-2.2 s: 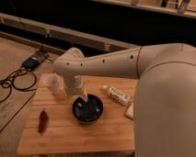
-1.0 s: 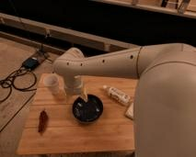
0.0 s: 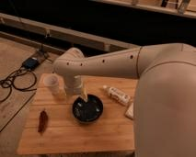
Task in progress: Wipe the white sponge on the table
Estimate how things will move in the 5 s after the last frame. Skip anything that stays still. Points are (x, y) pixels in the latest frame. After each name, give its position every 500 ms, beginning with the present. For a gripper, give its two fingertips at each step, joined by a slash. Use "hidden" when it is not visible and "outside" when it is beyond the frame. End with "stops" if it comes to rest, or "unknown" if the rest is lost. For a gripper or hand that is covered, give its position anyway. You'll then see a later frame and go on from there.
robot's right gripper: (68, 104)/(87, 102) (68, 104)/(87, 102) (76, 103)/(95, 101) (104, 105)/(122, 103) (117, 109)/(135, 109) (123, 112)/(140, 113) (124, 116)/(141, 116) (123, 116)/(140, 116) (124, 116)/(140, 115) (128, 116)/(134, 116) (132, 117)/(133, 117)

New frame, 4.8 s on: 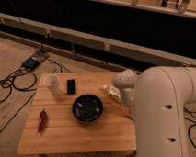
white sponge: (134, 112) (135, 114) (129, 116) (124, 112) (119, 109) (114, 110) (111, 114) (117, 119) (127, 126) (138, 124) (137, 116)
white labelled bottle: (118, 95) (118, 95) (118, 95) (116, 93) (114, 92) stops
robot's right gripper: (131, 116)/(132, 116) (132, 117)/(133, 117) (126, 119)/(127, 119) (119, 115)/(120, 115) (114, 109)/(115, 110) (108, 110)/(109, 110) (105, 117)/(106, 117) (108, 125)/(110, 126) (120, 130)/(121, 131) (132, 127)/(133, 128) (132, 119)/(133, 120)

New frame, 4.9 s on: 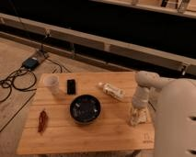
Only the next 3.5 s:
white sponge: (139, 117) (131, 109) (120, 107) (118, 114) (120, 120) (123, 120) stops
robot's right gripper: (133, 121)/(134, 121) (126, 113)/(127, 113) (115, 111)/(116, 111) (108, 118)/(109, 119) (115, 124)/(116, 124) (117, 122)/(119, 123) stops

